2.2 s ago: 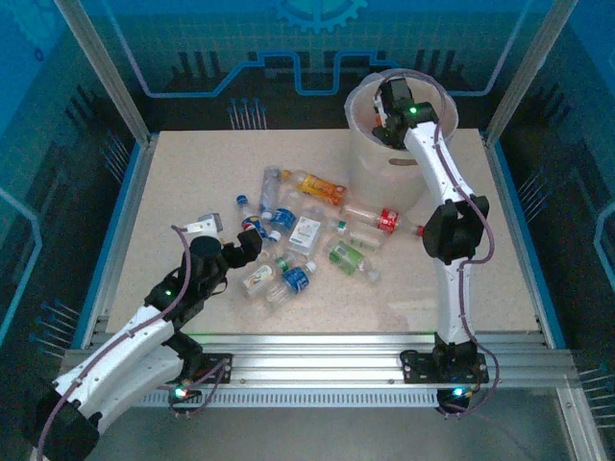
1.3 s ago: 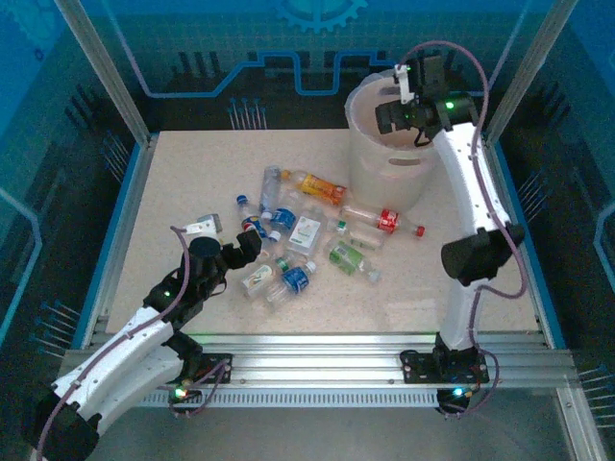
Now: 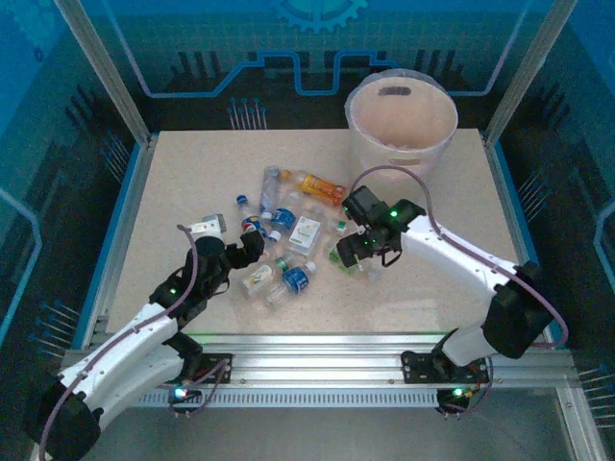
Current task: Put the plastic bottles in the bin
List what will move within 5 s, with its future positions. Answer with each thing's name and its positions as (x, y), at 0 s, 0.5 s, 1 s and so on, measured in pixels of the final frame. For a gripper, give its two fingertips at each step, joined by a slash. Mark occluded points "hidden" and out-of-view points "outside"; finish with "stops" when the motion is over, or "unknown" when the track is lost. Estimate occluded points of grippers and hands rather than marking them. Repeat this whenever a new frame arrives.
green-label bottle with white cap: (351, 259) (351, 259) (350, 260) (348, 261) (346, 262) (345, 243) (345, 193) (345, 143) (365, 123) (382, 112) (383, 130)
robot's right gripper: (350, 254)/(382, 241) (343, 264)/(368, 252) (340, 269)/(363, 256) (338, 271)/(362, 257) (337, 275)/(360, 261) (338, 273)/(354, 263) (337, 247)/(350, 238) (340, 149)/(356, 141) (369, 103)/(385, 99) (377, 123)/(391, 119) (377, 148)/(390, 144)

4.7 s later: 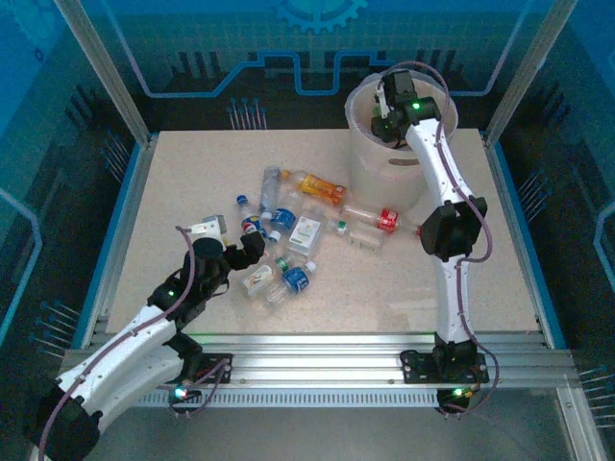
green-label bottle with white cap: (382, 120) (383, 137) (383, 142) (379, 148) hidden hidden hidden (382, 162) stops
red-label cola bottle: (381, 219) (381, 219) (381, 219) (379, 225) (377, 230) (376, 233) (376, 233) (376, 233) (376, 233) hidden hidden
white lined bin: (399, 140) (399, 140) (399, 140) (394, 145) (390, 150) stops
robot's right gripper: (379, 134)/(393, 130) (375, 158)/(389, 154) (370, 166)/(385, 163) (362, 173)/(378, 170) (353, 173)/(373, 170) (354, 156)/(387, 149) (377, 138)/(416, 131) (397, 210)/(437, 207) (363, 255)/(397, 243) (343, 258)/(372, 239) (342, 259)/(368, 238)

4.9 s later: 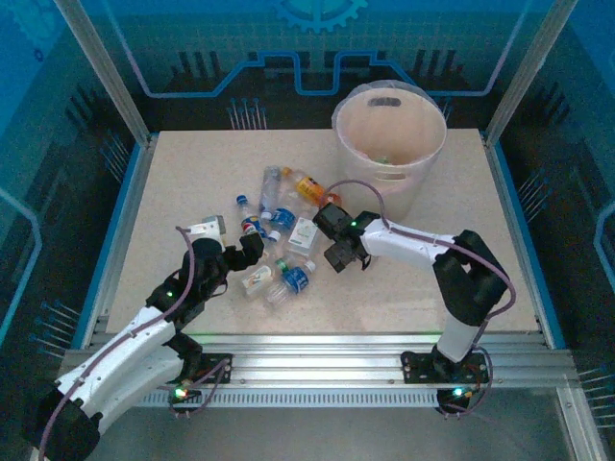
clear bottle with green neck band: (357, 247) (357, 247) (353, 250) (349, 254) (343, 256) (338, 228) (339, 173) (359, 110) (382, 109) (391, 130) (397, 150)
robot's right gripper: (342, 257)/(369, 237) (342, 259)/(368, 239) (340, 272)/(365, 252) (339, 273)/(363, 255) (340, 271)/(356, 260) (341, 253)/(357, 242) (327, 197)/(345, 184) (353, 118)/(374, 110) (379, 128)/(399, 123) (397, 147)/(416, 143) (395, 152)/(424, 146)

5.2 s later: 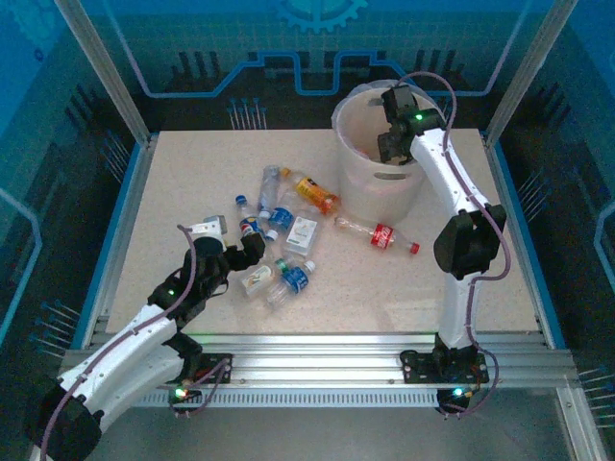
red-label cola bottle: (376, 233) (376, 233) (376, 233) (376, 233) (376, 233) (375, 233) (373, 236) (368, 241) (361, 241) stops
robot's right gripper: (392, 152)/(424, 145) (393, 130)/(434, 125) (401, 164)/(444, 161) (392, 233)/(428, 228) (382, 242)/(415, 240) (387, 238)/(418, 239) (385, 242)/(414, 245) (373, 254)/(402, 255) (360, 269)/(390, 266) (363, 261)/(395, 256) (349, 257)/(380, 248)

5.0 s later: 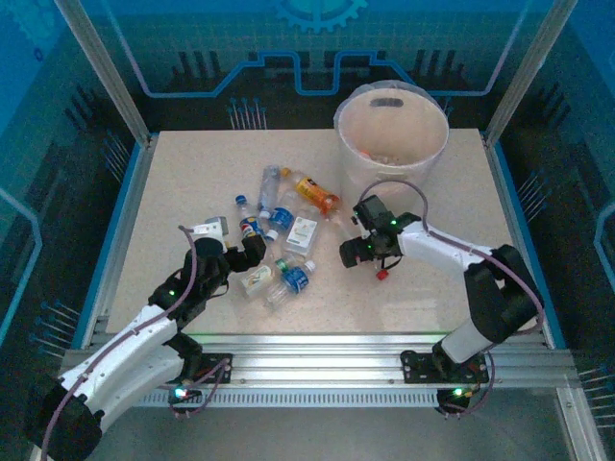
red-label cola bottle: (357, 244) (356, 245) (355, 246) (354, 239) (352, 189) (369, 122) (378, 107) (383, 135) (378, 144) stops
robot's left gripper: (228, 243)/(258, 237) (227, 243)/(258, 237) (227, 243)/(257, 237) (227, 243)/(257, 236) (226, 242)/(256, 236) (226, 242)/(256, 236) (226, 243)/(256, 237) (225, 243)/(256, 237) (224, 244)/(254, 238) (223, 247)/(253, 240) (219, 255)/(251, 248)
robot's right gripper: (349, 257)/(381, 248) (339, 255)/(366, 243) (344, 253)/(360, 245) (345, 249)/(361, 239) (339, 198)/(358, 185) (366, 114)/(388, 106) (366, 114)/(385, 107) (370, 137)/(399, 128) (369, 134)/(404, 124) (347, 146)/(386, 132) (326, 234)/(366, 227)

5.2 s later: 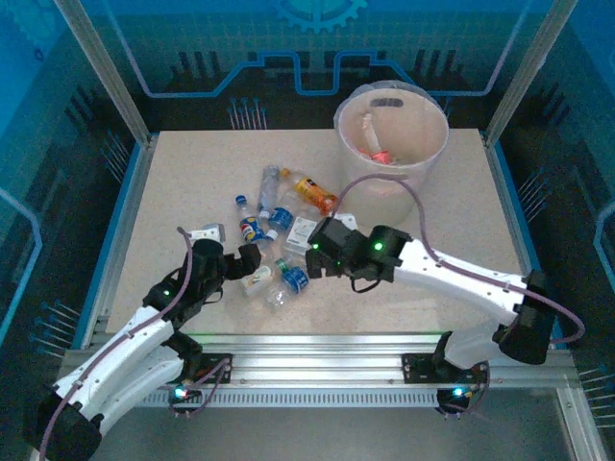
blue-label bottle with white cap: (290, 284) (290, 284) (290, 284) (291, 286) (300, 285) (313, 283) (323, 269) (328, 237) (333, 205) (354, 174) (379, 143)
robot's left gripper: (221, 255)/(253, 248) (226, 254)/(256, 247) (224, 258)/(255, 251) (224, 260)/(254, 252) (224, 260)/(254, 252) (225, 259)/(256, 251) (226, 259)/(256, 251) (226, 259)/(256, 251) (226, 253)/(257, 247) (229, 246)/(259, 241) (239, 243)/(269, 246)
robot's right gripper: (317, 262)/(355, 257) (287, 287)/(323, 282) (277, 291)/(312, 288) (272, 288)/(306, 288) (281, 292)/(314, 291) (299, 292)/(329, 290) (314, 288)/(335, 286) (324, 277)/(343, 273) (321, 223)/(341, 217) (360, 133)/(382, 131) (382, 127)/(402, 126)

